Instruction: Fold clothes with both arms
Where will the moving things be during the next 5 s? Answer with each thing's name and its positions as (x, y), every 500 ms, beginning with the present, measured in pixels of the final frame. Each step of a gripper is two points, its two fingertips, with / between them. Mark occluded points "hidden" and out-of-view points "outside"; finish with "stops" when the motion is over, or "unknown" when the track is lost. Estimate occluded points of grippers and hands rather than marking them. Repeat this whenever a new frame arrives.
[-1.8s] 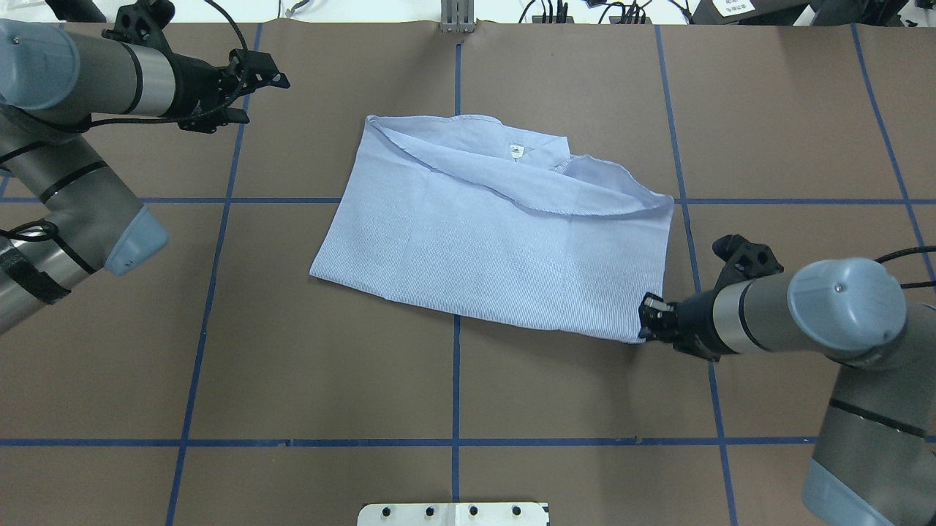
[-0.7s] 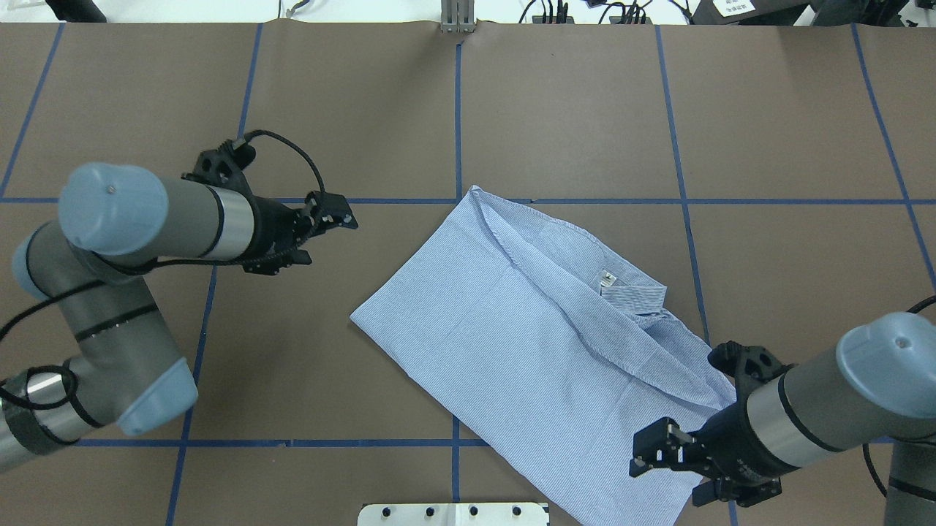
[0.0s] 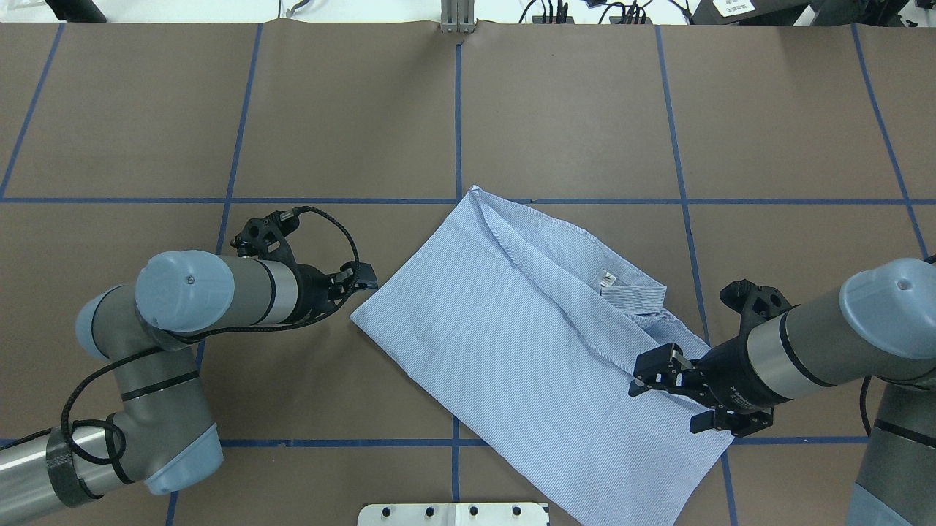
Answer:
light blue striped shirt: (547, 355) (547, 355) (544, 353) (532, 347) (519, 338) (475, 291) (461, 276) stops
robot's left gripper: (335, 304)/(374, 283) (344, 320)/(378, 303) (346, 322)/(377, 307) (363, 313)/(364, 313) (341, 251)/(341, 251) (349, 147)/(349, 147) (374, 105)/(383, 100) (351, 119)/(389, 98) (299, 129)/(336, 107) (266, 145)/(303, 122) (262, 148)/(299, 125)
robot's right gripper: (632, 392)/(688, 425) (631, 385)/(686, 417) (631, 384)/(686, 417) (632, 384)/(686, 417) (630, 383)/(685, 415) (615, 372)/(668, 404) (572, 343)/(623, 374) (547, 356)/(596, 385) (517, 378)/(573, 393) (510, 404)/(567, 395) (523, 413)/(565, 397)

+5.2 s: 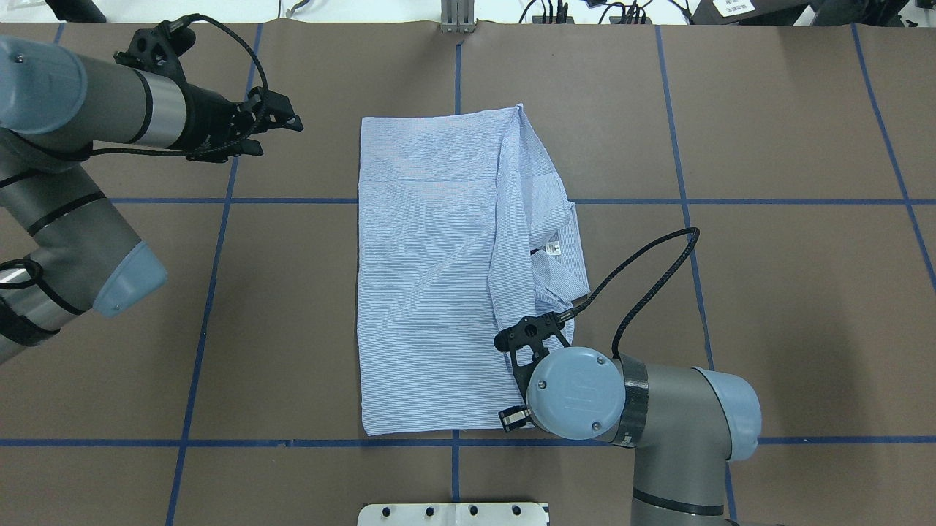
light blue striped shirt: (461, 275) (463, 276) (468, 286) stops
robot's left gripper: (262, 148)/(299, 125) (262, 147)/(299, 125) (262, 146)/(299, 123) (263, 146)/(299, 124) (262, 146)/(299, 123) (262, 146)/(299, 123) (262, 146)/(299, 123) (258, 149)/(295, 126) (256, 149)/(293, 126) (255, 150)/(292, 126) (242, 154)/(280, 131)
robot's right gripper: (532, 411)/(559, 400) (549, 395)/(550, 395) (566, 424)/(567, 424) (559, 424)/(584, 416) (548, 417)/(603, 399) (552, 403)/(606, 384) (543, 388)/(597, 369) (560, 361)/(612, 340) (592, 341)/(643, 319) (583, 335)/(636, 313) (536, 310)/(589, 290)

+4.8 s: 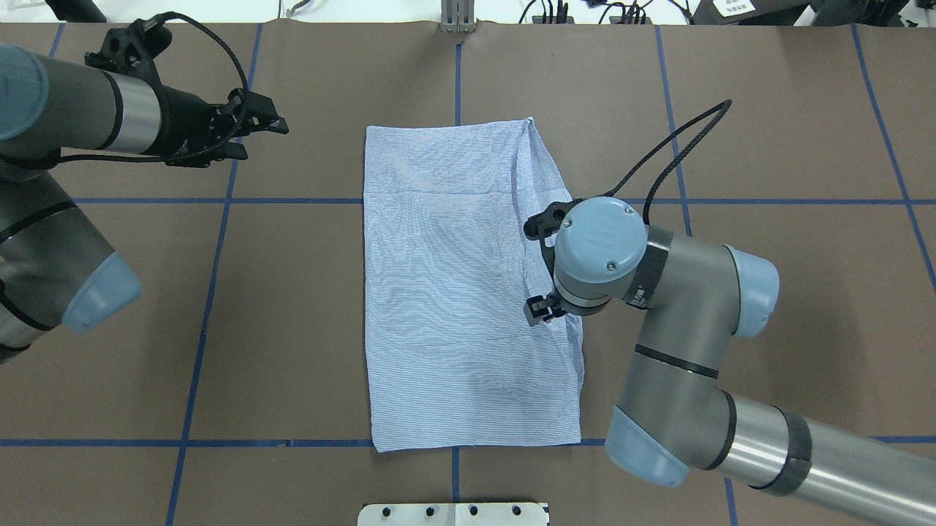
robot's right gripper: (551, 318)/(604, 297) (534, 309)/(585, 290) (571, 311)/(622, 290) (612, 315)/(664, 293) (559, 328)/(618, 330) (516, 349)/(566, 381) (520, 380)/(563, 421) (531, 388)/(573, 428) (533, 392)/(571, 427) (538, 399)/(563, 422) (549, 411)/(550, 412)

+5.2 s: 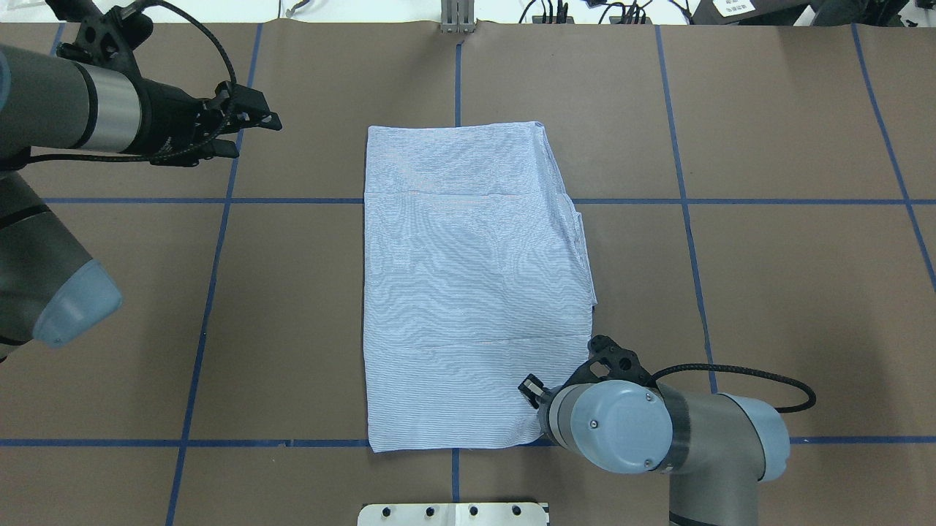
light blue striped shirt: (471, 289) (470, 289) (471, 290) (472, 291) (472, 291) (472, 291) (474, 290) (478, 272) (473, 238) (469, 219) (467, 211)
robot's left gripper: (237, 149)/(277, 124) (261, 198)/(296, 166) (306, 322)/(338, 291) (334, 403)/(370, 375) (355, 444)/(390, 421) (367, 451)/(396, 433) (388, 441)/(389, 441) (398, 393)/(399, 393) (379, 283)/(380, 282) (367, 195)/(367, 194) (372, 163)/(372, 162)
robot's right gripper: (546, 410)/(547, 412) (542, 409)/(543, 411) (549, 410)/(551, 412) (550, 411)/(552, 412) (550, 411)/(552, 412) (550, 411)/(552, 413) (551, 411)/(552, 412) (557, 405)/(558, 406) (570, 313)/(572, 314) (548, 214)/(549, 216) (529, 175)/(530, 177)

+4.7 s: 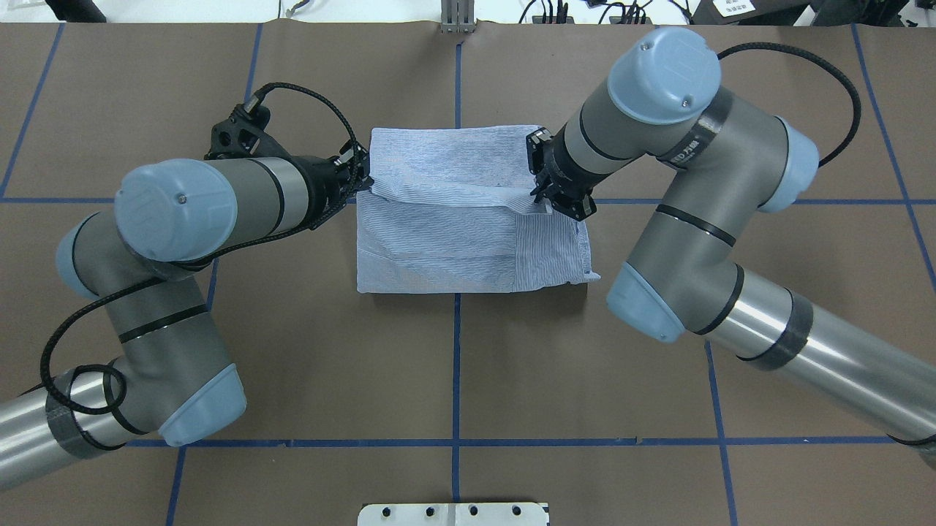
light blue striped shirt: (468, 215) (467, 208) (467, 195) (472, 180) (474, 173) stops
robot's left gripper: (366, 181)/(367, 180) (378, 156)/(379, 155) (383, 135)/(384, 135) (381, 120)/(382, 120) (363, 102)/(368, 96) (341, 91)/(365, 60) (307, 118)/(336, 92) (201, 146)/(238, 141) (16, 135)/(57, 153) outside outside
robot's right gripper: (539, 197)/(540, 199) (529, 166)/(530, 168) (523, 145)/(524, 146) (528, 128)/(529, 129) (515, 98)/(531, 117) (507, 74)/(540, 112) (536, 94)/(575, 129) (667, 96)/(715, 118) (822, 117)/(874, 123) outside outside

